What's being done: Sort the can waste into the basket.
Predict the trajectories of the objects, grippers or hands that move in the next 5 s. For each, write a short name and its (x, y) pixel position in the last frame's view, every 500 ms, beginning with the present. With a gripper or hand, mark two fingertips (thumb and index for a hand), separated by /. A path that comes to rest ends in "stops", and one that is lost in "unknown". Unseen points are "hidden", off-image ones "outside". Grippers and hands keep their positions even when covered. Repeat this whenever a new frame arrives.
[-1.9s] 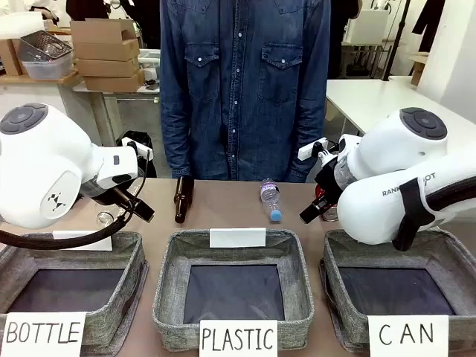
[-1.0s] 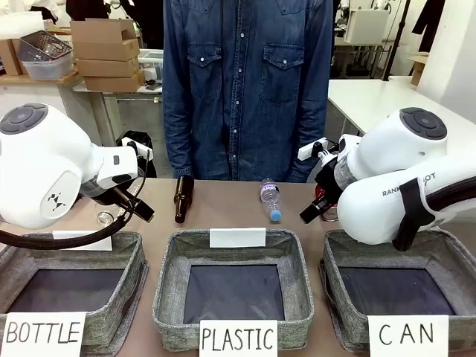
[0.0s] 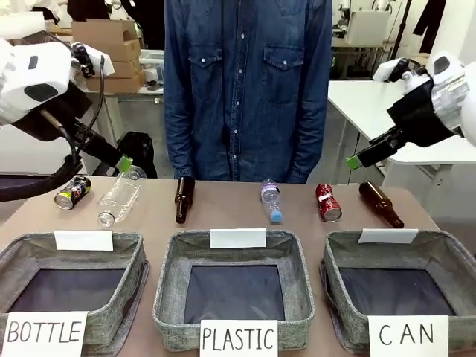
large clear plastic bottle: (120, 196) (120, 196) (120, 196) (120, 196) (120, 196) (120, 196) (119, 196) (181, 142) (234, 75) (244, 91) (238, 203)
hand on the left: outside outside outside outside outside outside (140, 195)/(107, 195) (197, 124)/(187, 156) (216, 68)/(255, 90) (220, 81)/(262, 118) (241, 189)/(259, 215)
robot's left gripper: (124, 167)/(98, 147) (128, 182)/(109, 172) (68, 147)/(69, 173) (18, 130)/(17, 161) (22, 135)/(20, 167) stops
robot's right gripper: (369, 147)/(347, 163) (357, 163)/(345, 173) (396, 191)/(410, 171) (433, 187)/(441, 155) (429, 191)/(436, 159) (419, 169)/(407, 151) (413, 161)/(388, 154) (406, 168)/(373, 166) (350, 172)/(323, 172) (349, 186)/(323, 185) (339, 195)/(314, 194)

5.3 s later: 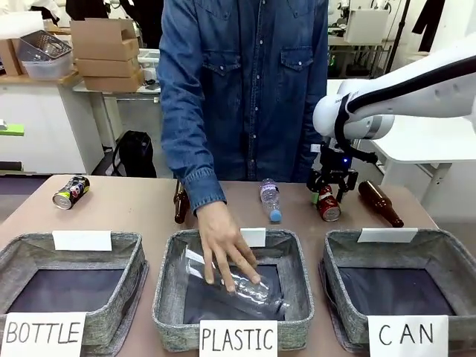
small water bottle with blue cap: (271, 199) (271, 199) (271, 199) (271, 199) (271, 199) (271, 199) (271, 199) (271, 199) (259, 133) (245, 71) (229, 135)
dented red soda can: (328, 202) (331, 202) (333, 203) (387, 187) (399, 185) (411, 183) (423, 182) (438, 196) (431, 207) (390, 270) (393, 300)
hand on the left: (256, 266)/(257, 281) (237, 209)/(237, 221) (218, 152)/(216, 160) outside outside outside outside outside outside outside outside
hand on the right: outside outside outside outside outside outside outside (262, 184)/(273, 192) (262, 120)/(252, 145) (259, 68)/(248, 79) (236, 127)/(235, 148)
robot's right gripper: (330, 202)/(322, 202) (330, 200)/(326, 200) (336, 200)/(325, 200) (386, 185)/(376, 188) (387, 185)/(377, 188) (387, 185)/(377, 188) (394, 182)/(387, 186) (431, 194)/(439, 204) (418, 199)/(436, 218) (418, 198)/(436, 218) (417, 193)/(435, 210)

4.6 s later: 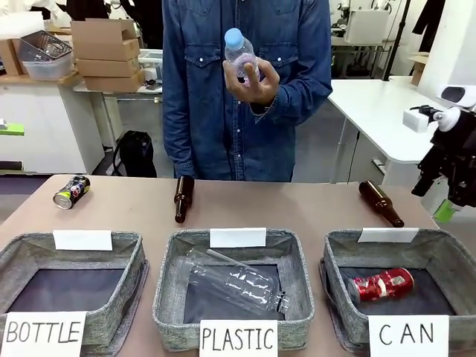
small water bottle with blue cap: (242, 60) (225, 153) (209, 262) (222, 303) (226, 307) stops
dented red soda can: (381, 286) (396, 304) (399, 307) stops
brown glass bottle: (380, 202) (380, 202) (380, 202) (380, 202) (380, 202) (380, 202) (380, 202) (380, 202) (379, 202) (304, 166) (255, 71)
hand on the right: (258, 60)/(248, 65) (231, 144)/(232, 168) (197, 248)/(210, 273) (221, 231)/(230, 248) (256, 203)/(262, 214) (282, 185)/(286, 194) (280, 187)/(285, 196) (321, 176)/(331, 186) (355, 187)/(378, 190) (295, 155)/(301, 174) (265, 77)/(256, 84)
robot's left gripper: (21, 133)/(19, 165) (21, 133)/(19, 165) (21, 133)/(19, 165) (21, 133)/(19, 165) (21, 133)/(19, 165) (21, 133)/(19, 165) (18, 130)/(12, 156) (70, 166)/(45, 160) (63, 175)/(36, 165) (66, 195)/(46, 186) (75, 199)/(56, 192)
robot's right gripper: (417, 196)/(438, 218) (424, 192)/(443, 203) (445, 169)/(470, 138) (392, 123)/(388, 80) (398, 136)/(401, 94) stops

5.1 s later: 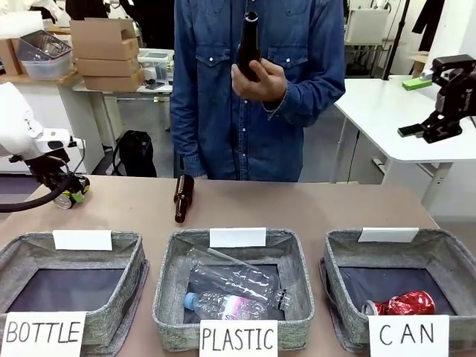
black and yellow soda can: (72, 192) (72, 192) (55, 179) (38, 167) hidden hidden hidden hidden hidden (68, 187) (58, 183)
brown glass bottle: (249, 51) (248, 53) (224, 59) (200, 66) (136, 166) (62, 290) (57, 286) stops
hand on the left: outside (225, 70)/(229, 92) (220, 65)/(212, 83) (215, 60)/(194, 75) (152, 157)/(124, 175) (74, 278)/(40, 303) (142, 155)/(116, 165) (191, 184)/(183, 193) outside (205, 176)/(196, 178) (196, 196)/(177, 199)
hand on the right: (263, 61)/(251, 64) (262, 62)/(251, 65) (276, 118)/(272, 124) (290, 174)/(293, 182) (291, 183)/(296, 191) (289, 181)/(294, 187) (281, 187)/(286, 196) outside outside outside outside
robot's left gripper: (75, 201)/(59, 195) (75, 196)/(71, 194) (74, 194)/(66, 191) (62, 173)/(56, 168) outside outside outside outside outside (70, 199)/(80, 191) (65, 196)/(75, 188)

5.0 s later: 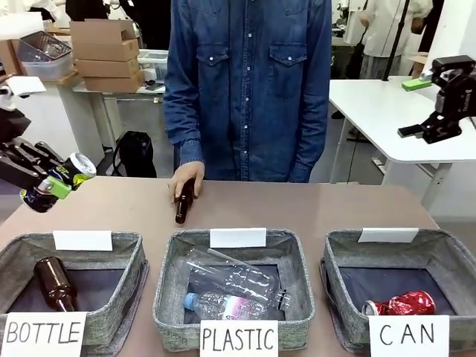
black and yellow soda can: (58, 183) (184, 198) (387, 241) (448, 206) (440, 213) (419, 239) (390, 271) (382, 271) stops
brown glass bottle: (184, 198) (237, 86) (246, 36) (227, 54) (146, 180) (96, 267) (92, 283) (90, 284) stops
hand on the left: (196, 196)/(177, 199) (230, 77)/(234, 97) outside (216, 51)/(236, 58) (151, 169)/(140, 185) (112, 252)/(90, 273) (111, 261)/(97, 281) (109, 249)/(94, 268) outside outside outside
robot's left gripper: (65, 196)/(75, 188) (187, 223)/(203, 207) (370, 278)/(387, 256) (466, 218)/(454, 204) (461, 224)/(449, 211) (447, 230)/(430, 209) (449, 232)/(424, 202) (447, 230)/(421, 200) (399, 192)/(374, 170) (211, 114)/(199, 125) (114, 96)/(119, 127)
robot's right gripper: (399, 133)/(402, 90) (453, 121)/(453, 79) outside outside outside outside outside outside outside (422, 99)/(423, 55) (348, 102)/(348, 46)

